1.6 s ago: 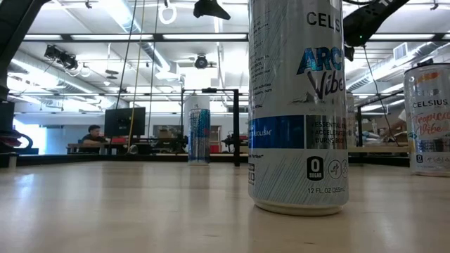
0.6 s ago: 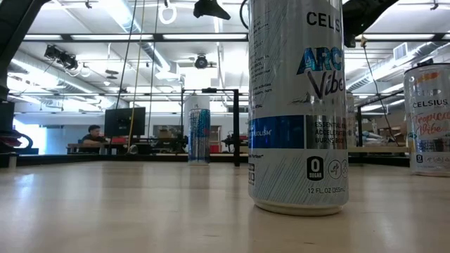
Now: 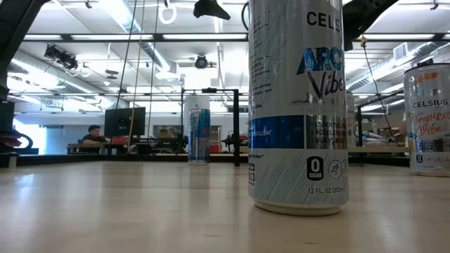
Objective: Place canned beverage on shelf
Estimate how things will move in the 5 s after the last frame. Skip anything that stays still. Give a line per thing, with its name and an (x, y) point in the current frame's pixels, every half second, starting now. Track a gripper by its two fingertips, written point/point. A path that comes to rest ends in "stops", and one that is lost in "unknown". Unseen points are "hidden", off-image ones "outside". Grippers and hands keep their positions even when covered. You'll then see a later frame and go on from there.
robot's left gripper: (231, 19)/outside (231, 19)/outside (231, 19)/outside (231, 19)/outside (231, 19)/outside (230, 20)/outside (235, 15)/outside (240, 9)/outside (241, 5)/outside outside outside
robot's right gripper: (279, 103)/(294, 105) (276, 105)/(291, 106) (277, 106)/(293, 107) (276, 106)/(293, 107) (274, 105)/(292, 106) (267, 97)/(286, 98) (271, 69)/(285, 74) (286, 28)/(286, 52) outside/(303, 9) outside/(299, 6) outside

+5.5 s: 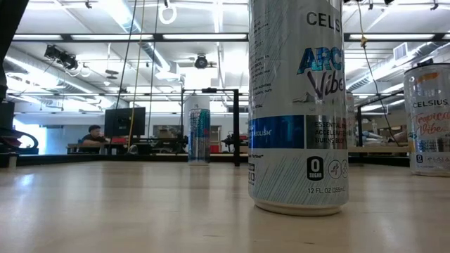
robot's right gripper: outside outside outside outside outside outside outside outside outside/(244, 5) outside/(247, 16) outside/(252, 20)

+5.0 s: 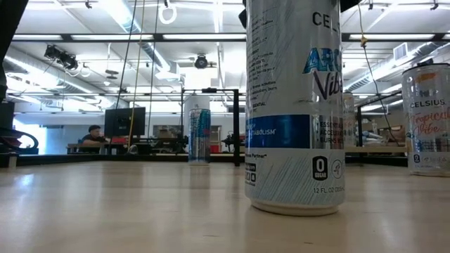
white and blue Celsius Arctic Vibe can: (295, 104) (280, 74) (261, 46) (252, 53) (250, 76) (249, 97) (251, 106) (254, 115) (256, 117) stops
robot's left gripper: outside outside (219, 18)/outside (210, 33)/(224, 15) stops
robot's right gripper: outside/(252, 20) outside/(251, 13) outside/(243, 12) (251, 40)/(255, 45) (243, 64)/(249, 68) (239, 77)/(245, 82) (242, 87)/(248, 93) (247, 98)/(252, 103) stops

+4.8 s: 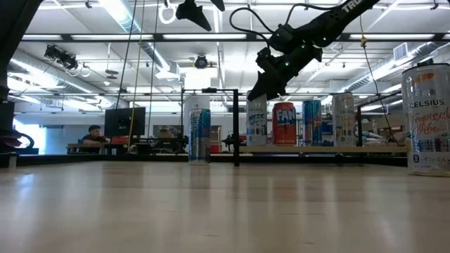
robot's left gripper: (211, 31)/(224, 12) (211, 31)/(224, 12) (211, 30)/(224, 12) (210, 31)/(223, 12) (203, 32)/(211, 15) (205, 36)/(211, 16) (218, 52)/(225, 35) (224, 47)/(230, 28) (226, 45)/(232, 25) (227, 45)/(233, 24) (231, 43)/(238, 23)
robot's right gripper: (248, 98)/(254, 104) (248, 98)/(255, 103) (248, 93)/(255, 100) (258, 56)/(262, 67) (283, 21)/(281, 35) (318, 26)/(310, 46) (375, 26)/(371, 48) (408, 39)/(405, 56) (422, 54)/(415, 74) (434, 39)/(418, 68) outside/(432, 67)

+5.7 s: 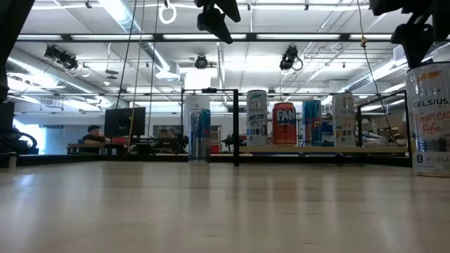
white and orange Celsius Tropical Vibe can: (433, 119) (433, 119) (433, 119) (432, 120) (430, 120) (420, 98) (394, 97) (376, 106) (368, 110) (362, 112) (359, 113)
robot's left gripper: (231, 43)/(238, 23) (231, 43)/(238, 23) (230, 43)/(237, 23) (230, 43)/(237, 23) (232, 42)/(238, 22) (231, 43)/(237, 23) (227, 45)/(231, 25) stops
robot's right gripper: (444, 38)/(417, 67) (435, 43)/(411, 68) (448, 63)/(422, 83) (445, 78)/(421, 95) (439, 82)/(422, 93) (425, 63)/(409, 74) (399, 68)/(383, 73) (382, 86)/(371, 89) (366, 80)/(359, 86) (361, 89)/(356, 96) (358, 91)/(355, 98)

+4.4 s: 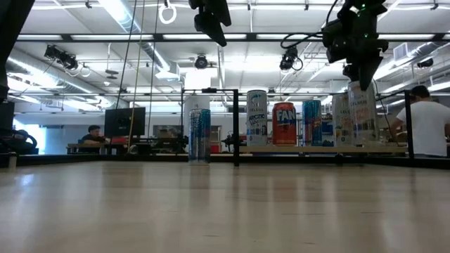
robot's right gripper: (362, 89)/(357, 95) (358, 91)/(354, 97) (360, 94)/(356, 101) (351, 83)/(352, 89) (346, 84)/(359, 89) (348, 85)/(365, 89) (345, 80)/(363, 84) (349, 77)/(369, 79) (351, 82)/(370, 86) (349, 82)/(367, 86) (344, 84)/(363, 86)

